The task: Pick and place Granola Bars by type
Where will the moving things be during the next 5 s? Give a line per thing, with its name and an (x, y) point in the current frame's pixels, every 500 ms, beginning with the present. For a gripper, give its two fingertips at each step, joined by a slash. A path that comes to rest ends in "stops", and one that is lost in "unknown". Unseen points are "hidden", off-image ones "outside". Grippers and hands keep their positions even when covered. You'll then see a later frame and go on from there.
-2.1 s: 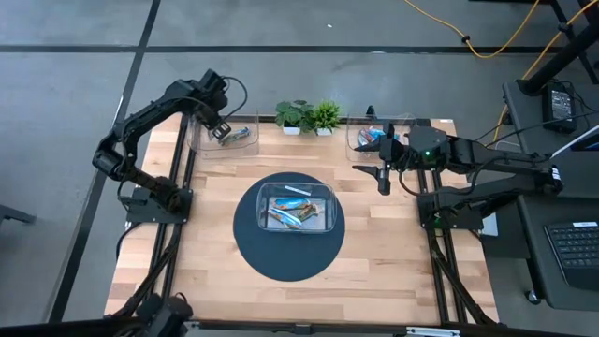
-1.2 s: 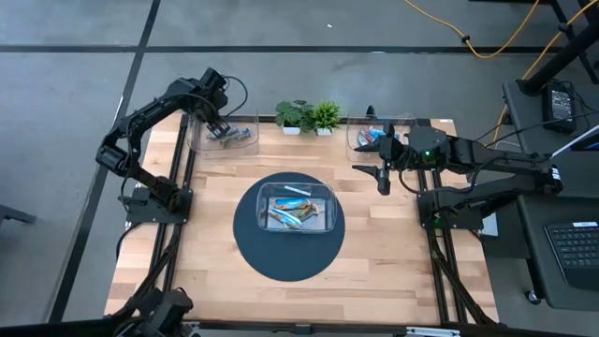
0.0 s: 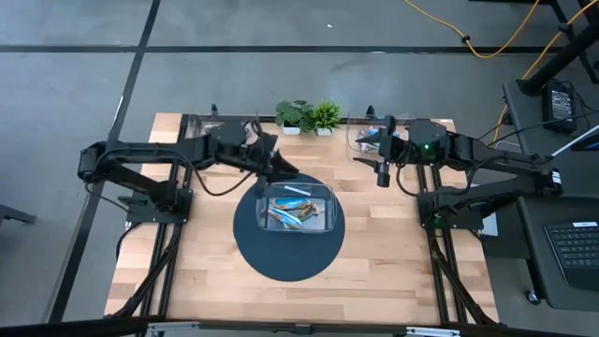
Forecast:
robot's left gripper: (300, 172)/(299, 176) (265, 186)/(265, 186) (245, 188)/(245, 188) (238, 191)/(238, 191) (234, 188)/(234, 188) (240, 185)/(240, 185) stops
robot's right gripper: (354, 159)/(356, 143) (353, 156)/(356, 140) (352, 146)/(356, 131) (353, 146)/(357, 131) (355, 146)/(360, 132) (356, 144)/(361, 129) (356, 144)/(361, 129) (385, 148)/(385, 147) (398, 160)/(398, 160) (389, 183)/(389, 183) (376, 198)/(376, 198)

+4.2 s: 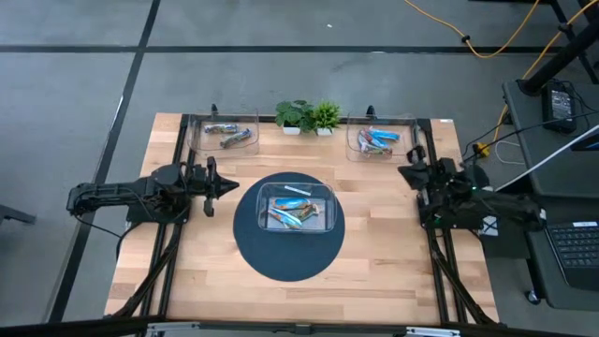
robot's right gripper: (399, 168)/(399, 168) (381, 194)/(381, 194) (376, 198)/(376, 198) stops

